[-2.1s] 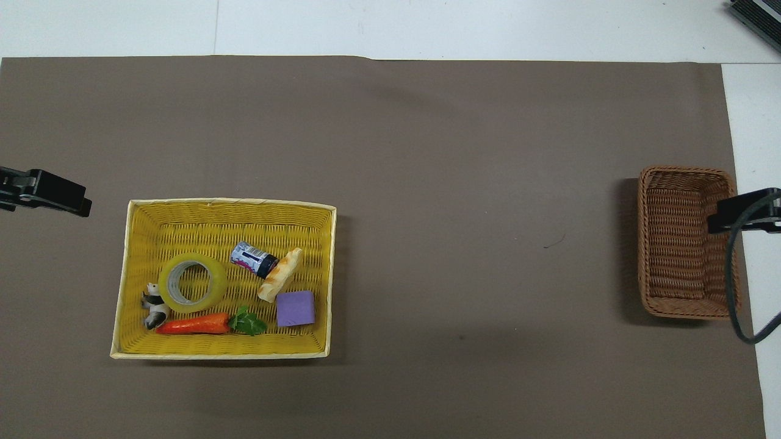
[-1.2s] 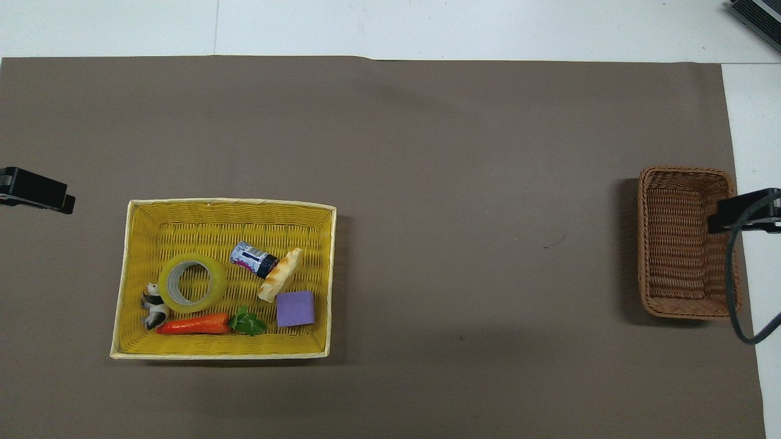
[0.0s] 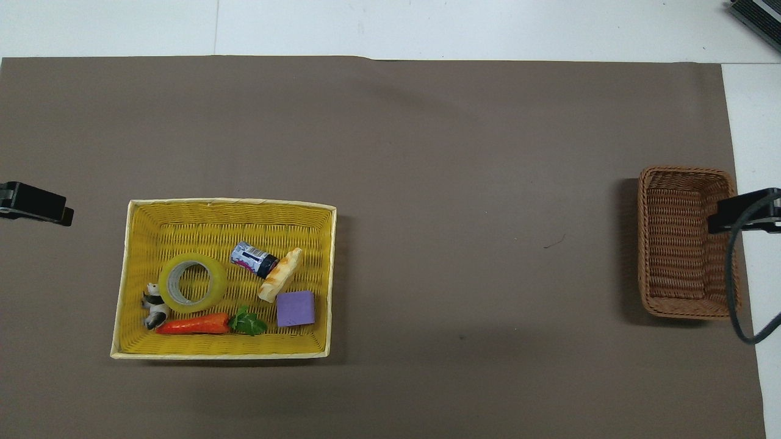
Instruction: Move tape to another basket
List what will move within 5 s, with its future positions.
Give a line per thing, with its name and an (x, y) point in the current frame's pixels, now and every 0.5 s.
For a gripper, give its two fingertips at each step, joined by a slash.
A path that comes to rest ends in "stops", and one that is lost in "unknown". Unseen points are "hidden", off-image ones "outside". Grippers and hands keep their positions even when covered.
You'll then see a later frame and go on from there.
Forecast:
yellow tape roll: (193, 282) (193, 282) (193, 282) (193, 282) (193, 282) (193, 282) (192, 288) (177, 273) (162, 251) (182, 235) (299, 229)
left gripper: (72, 217)/(67, 220) (81, 217)/(76, 220) (89, 222)/(84, 224) (139, 252)/(135, 258) (175, 276)/(170, 282) (182, 283)/(177, 291) (182, 284)/(178, 289) (166, 266)/(163, 271) (149, 244)/(145, 249) (168, 228)/(164, 233) (287, 224)/(284, 228)
right gripper: (709, 224)/(713, 227) (709, 224)/(713, 227) (709, 224)/(713, 227) (709, 224)/(713, 227) (709, 224)/(713, 227) (709, 224)/(713, 227) (701, 226)/(706, 229) (701, 227)/(705, 229) (702, 227)/(705, 229) (682, 224)/(686, 227) (573, 212)/(577, 215)

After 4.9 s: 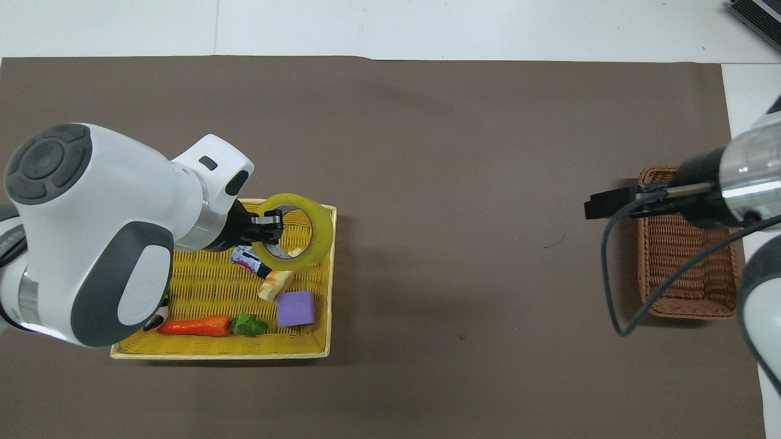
yellow tape roll: (292, 232) (323, 220) (417, 237) (441, 241) (450, 239) (459, 235) (520, 216) (665, 204) (705, 224) (702, 242) (699, 244)
left gripper: (281, 226)/(277, 230) (310, 217)/(306, 222) (402, 235)/(400, 240) (427, 237)/(425, 242) (435, 228)/(420, 241) (440, 204)/(394, 238) (366, 172)/(321, 209) (239, 158)/(193, 188) (146, 180)/(135, 183) (120, 192)/(114, 193) (115, 207)/(109, 207)
right gripper: (586, 210)/(591, 213) (527, 219)/(531, 222) (449, 227)/(454, 230) (442, 233)/(449, 237) (444, 233)/(451, 238) (452, 231)/(459, 236) (520, 211)/(528, 219) (672, 197)/(670, 209) (714, 220)/(709, 228) (710, 239)/(705, 244) (707, 241)/(702, 246)

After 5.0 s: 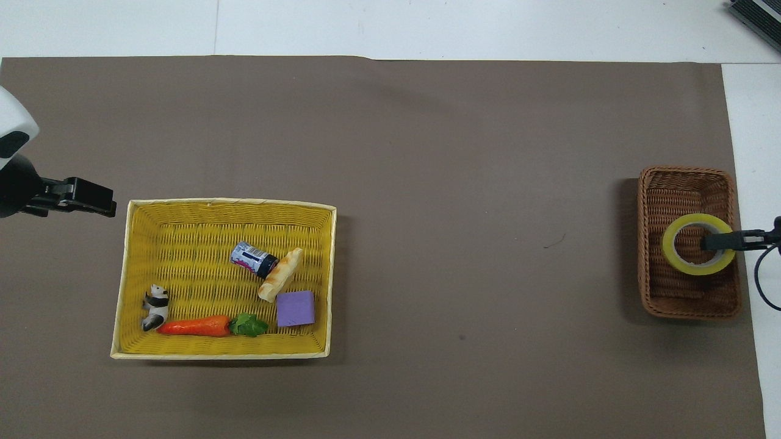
left gripper: (115, 209)/(109, 209) (112, 210)/(108, 210) (109, 211)/(104, 211) (104, 221)/(99, 221) (104, 222)/(99, 222) (93, 220)/(88, 221) stops
right gripper: (707, 241)/(702, 246) (704, 238)/(695, 242) (709, 226)/(692, 230) (704, 178)/(692, 181) (688, 160)/(693, 163) (679, 144)/(685, 145) (655, 164)/(660, 165) (722, 205)/(725, 208) (746, 227)/(749, 230) (746, 219)/(749, 222) (724, 228)/(728, 230)

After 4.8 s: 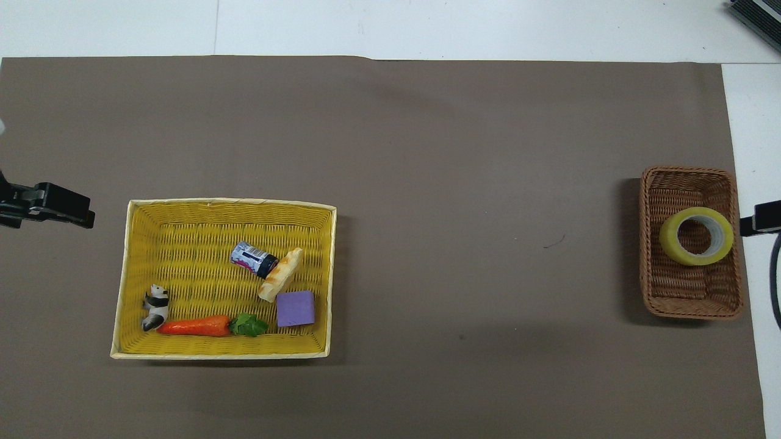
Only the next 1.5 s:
right gripper: (741, 226)/(744, 228) (696, 232)/(701, 234) (690, 233)/(694, 235) (699, 232)/(703, 235)

